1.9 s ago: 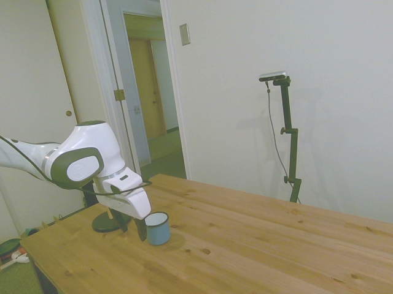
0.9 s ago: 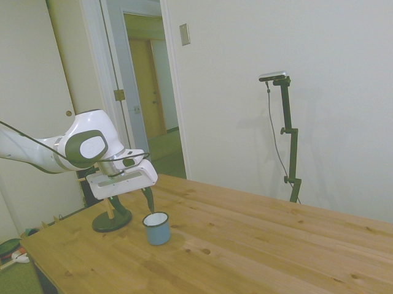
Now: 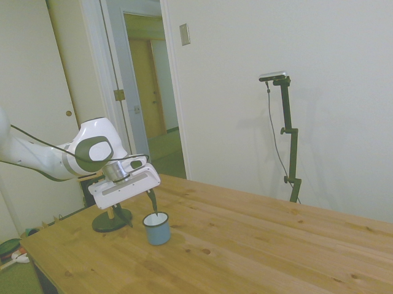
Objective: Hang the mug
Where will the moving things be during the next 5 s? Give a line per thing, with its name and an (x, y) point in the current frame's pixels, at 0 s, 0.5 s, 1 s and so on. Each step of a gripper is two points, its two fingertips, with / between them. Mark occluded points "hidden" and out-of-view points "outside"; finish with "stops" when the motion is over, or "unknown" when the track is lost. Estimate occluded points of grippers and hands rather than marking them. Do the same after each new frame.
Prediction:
blue enamel mug: (157, 228) (157, 228) (157, 228) (157, 228) (157, 228) (160, 230) (162, 232) (159, 223) (144, 212) (129, 205) (116, 197)
gripper: (156, 213)/(133, 224) (156, 217)/(134, 229) (157, 216)/(136, 230) (160, 219)/(138, 233) (158, 222)/(141, 235) (155, 228)/(145, 236) (153, 232)/(149, 235) (149, 226)/(149, 226) (132, 215)/(131, 215) (116, 207)/(115, 207) (104, 201)/(103, 201)

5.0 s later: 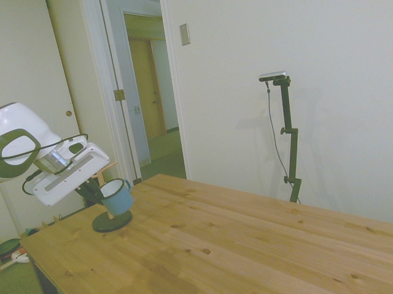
blue enamel mug: (116, 197) (104, 185) (98, 174) (98, 167) (97, 161) (96, 162) (95, 163) (94, 163) (93, 164) stops
gripper: (104, 201)/(103, 201) (92, 190)/(91, 191) (86, 180)/(85, 180) (85, 172)/(85, 172) (86, 165)/(85, 165) (83, 167)/(83, 167) (82, 168)/(82, 169) (81, 167)/(81, 167) (79, 167)/(79, 168) (81, 169)/(81, 169) (78, 168)/(78, 168)

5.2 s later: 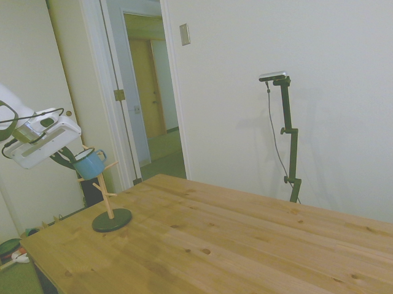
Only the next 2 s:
blue enamel mug: (89, 164) (89, 166) (90, 167) (90, 167) (96, 169)
gripper: (78, 167)/(77, 167) (80, 172)/(79, 172) (80, 176)/(79, 176) (80, 173)/(80, 173) (84, 170)/(78, 174)

